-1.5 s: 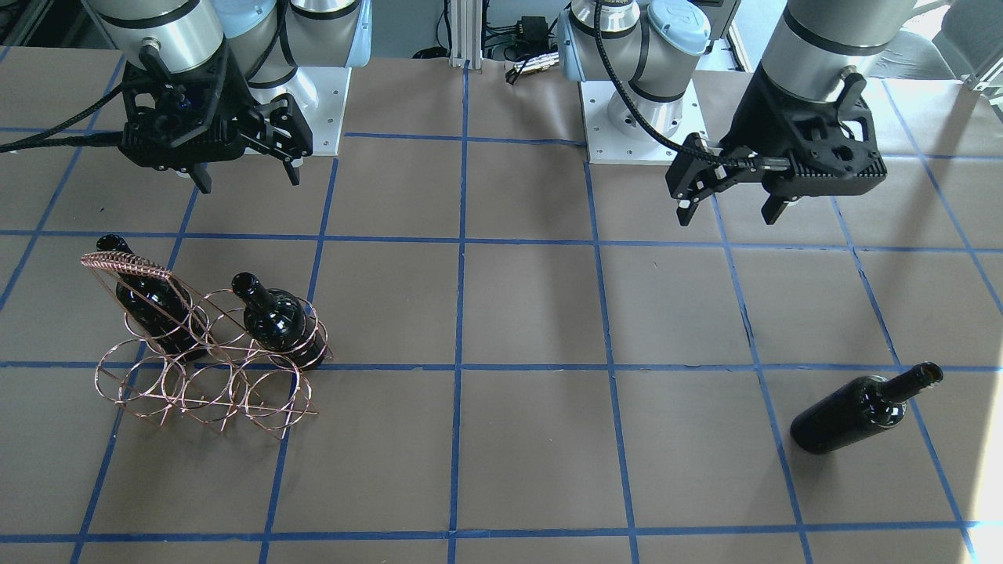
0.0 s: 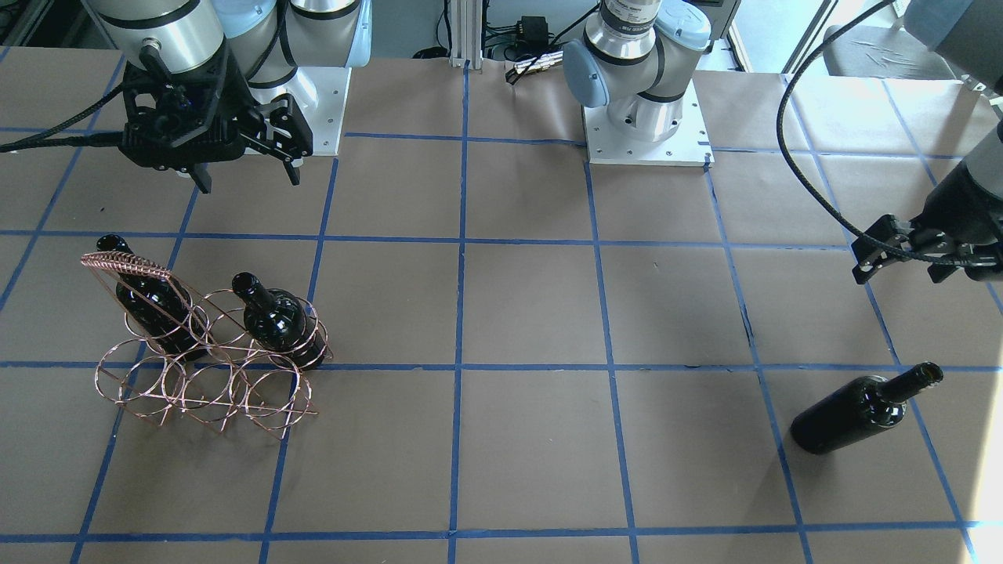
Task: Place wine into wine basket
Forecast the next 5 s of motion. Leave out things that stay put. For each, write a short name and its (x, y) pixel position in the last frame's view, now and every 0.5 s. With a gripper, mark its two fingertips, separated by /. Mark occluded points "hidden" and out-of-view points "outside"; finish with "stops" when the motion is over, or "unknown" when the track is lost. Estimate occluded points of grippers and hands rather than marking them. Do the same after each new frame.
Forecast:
dark wine bottle: (857, 412) (857, 412) (857, 412) (857, 412) (857, 412) (856, 412) (861, 412) (872, 413) (865, 398) (840, 369) (814, 340)
robot's left gripper: (929, 275)/(859, 276) (980, 323)/(904, 324) (992, 359)/(917, 359) (964, 379)/(894, 377) (942, 386)/(876, 383) (925, 389)/(882, 387) (915, 390)/(891, 389) (929, 390)/(904, 389) (943, 361)/(916, 359) (935, 314)/(905, 311) (879, 297)/(850, 296)

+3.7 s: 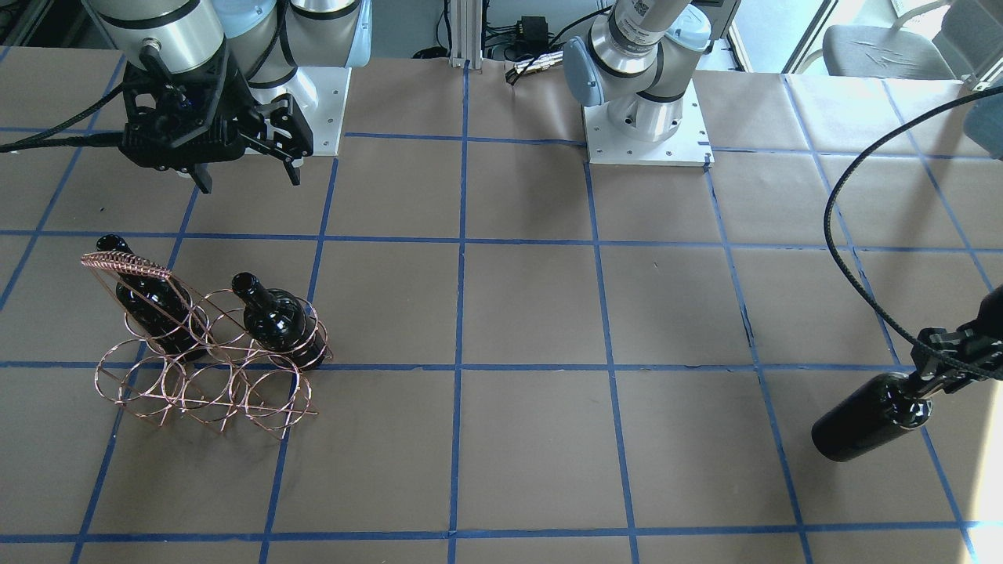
dark wine bottle: (878, 414) (853, 384) (827, 355) (777, 338) (701, 334) (652, 329) (625, 323) (609, 300) (601, 266) (591, 236) (570, 231)
robot's left gripper: (940, 384)/(914, 383) (945, 336)/(916, 334) (913, 303)/(883, 301) (841, 296)/(812, 296) (750, 290)/(723, 293) (682, 282)/(656, 286) (656, 275)/(630, 280) (648, 261)/(622, 267) (636, 221)/(612, 225) (624, 189)/(601, 194) (599, 187)/(577, 192)

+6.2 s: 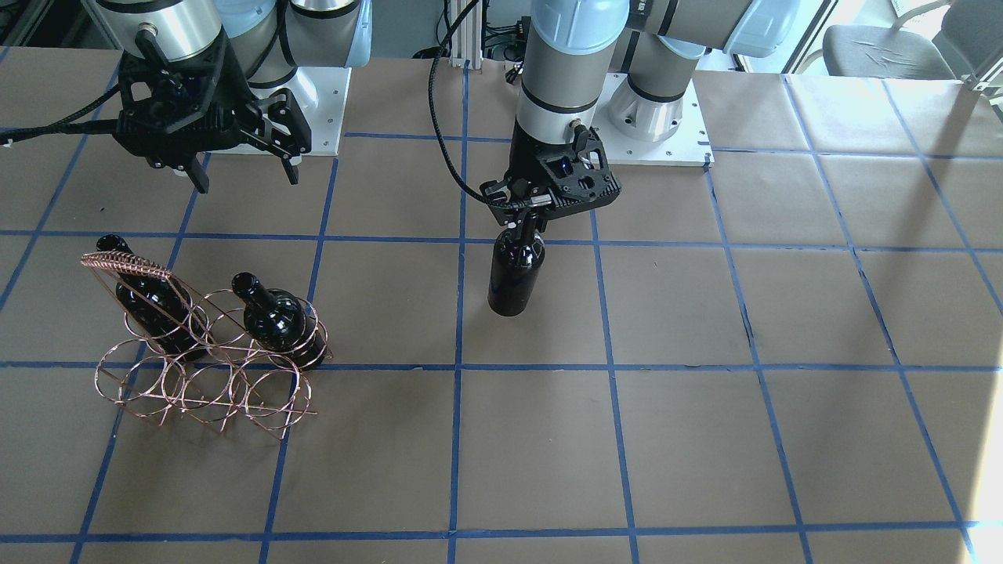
robot's left gripper: (538, 225)/(517, 230) (534, 220)/(513, 226) (526, 214)/(505, 219) (530, 209)/(509, 214) (536, 212)/(514, 217) (533, 216)/(512, 221) (531, 218)/(510, 223) (531, 219)/(510, 223) (543, 217)/(506, 225) (555, 211)/(495, 224) (553, 208)/(492, 220)
robot's right gripper: (297, 180)/(216, 188) (295, 180)/(214, 187) (297, 179)/(216, 187) (300, 171)/(221, 179) (301, 169)/(222, 176) (300, 172)/(221, 179) (302, 176)/(222, 183) (299, 175)/(218, 183) (298, 175)/(218, 183) (311, 169)/(231, 178) (367, 159)/(290, 164)

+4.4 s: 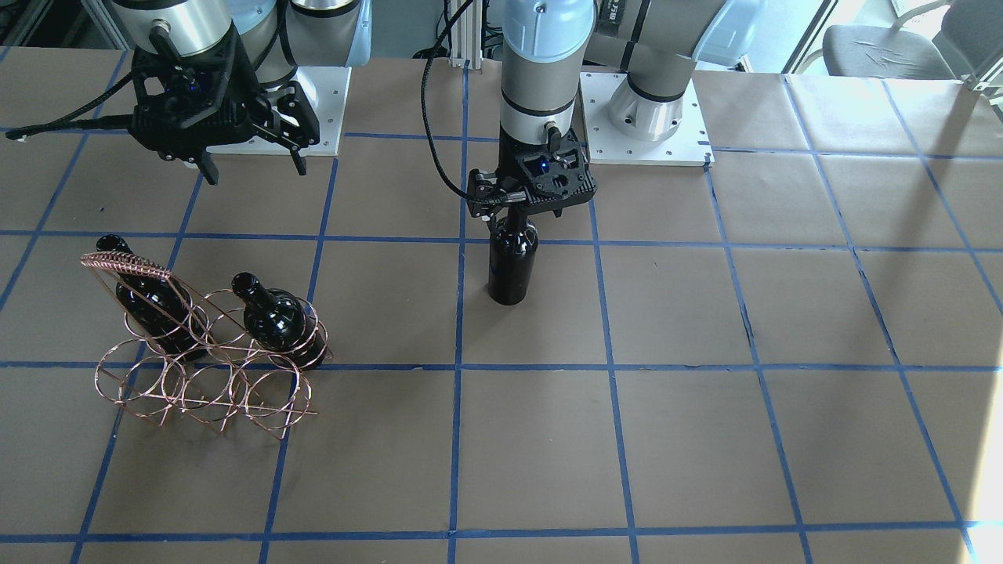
robot's left gripper: (555, 211)/(495, 224) (553, 209)/(493, 222) (557, 187)/(490, 197) (565, 154)/(492, 161) (589, 155)/(514, 157) (674, 176)/(596, 174) (767, 182)/(687, 179) (807, 181)/(730, 183) (796, 183)/(719, 184) stops
robot's right gripper: (306, 171)/(226, 179) (363, 159)/(285, 165) (377, 158)/(301, 161) (380, 158)/(304, 162) (387, 159)/(313, 162) (419, 160)/(348, 161) (481, 179)/(414, 175) (521, 186)/(457, 181) (539, 186)/(476, 182) (530, 186)/(467, 180) (510, 181)/(446, 173)

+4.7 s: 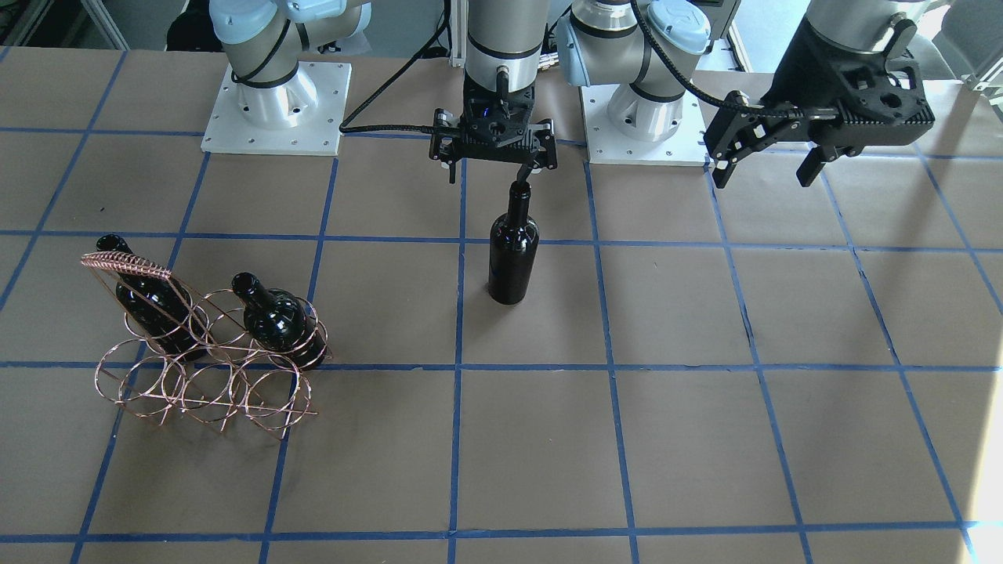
dark wine bottle: (512, 254) (512, 254) (512, 254) (512, 254) (512, 254) (509, 255) (506, 255) (482, 237) (447, 208) (366, 173) (309, 157)
robot's right gripper: (521, 184)/(458, 178) (502, 173)/(437, 164) (513, 167)/(448, 159) (536, 182)/(473, 177) (547, 211)/(488, 207) (535, 213)/(487, 208) (525, 213)/(496, 210) (521, 208)/(499, 206) (467, 164)/(444, 161) (373, 111)/(347, 109) (323, 101)/(296, 99)

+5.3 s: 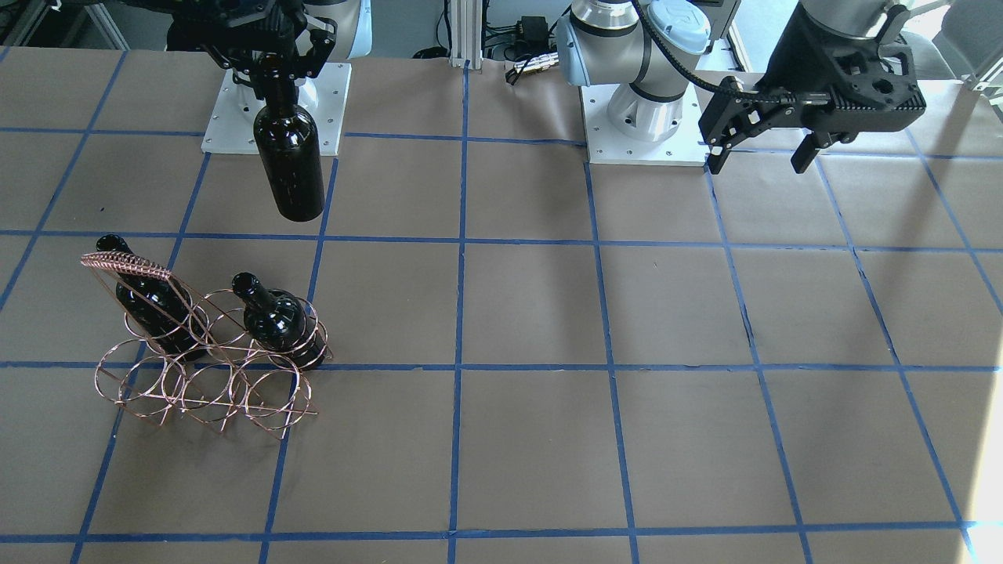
dark wine bottle: (288, 157) (240, 180) (191, 203) (182, 234) (186, 264) (191, 273) (196, 282) (201, 291) (207, 301) (212, 310) (212, 310)
robot's left gripper: (792, 168)/(714, 169) (793, 166)/(715, 167) (794, 164)/(716, 165) (793, 165)/(716, 166) (793, 166)/(717, 169) (765, 164)/(690, 173) (718, 170)/(641, 172) (719, 180)/(640, 175) (716, 184)/(636, 176) (703, 187)/(624, 176) (708, 187)/(629, 177)
robot's right gripper: (297, 100)/(269, 97) (234, 104)/(204, 102) (177, 133)/(146, 130) (158, 168)/(126, 166) (170, 213)/(140, 211) (168, 235)/(137, 233) (174, 240)/(144, 239) (184, 247)/(155, 247) (195, 264)/(168, 265) (205, 284)/(180, 284) (211, 268)/(156, 267)

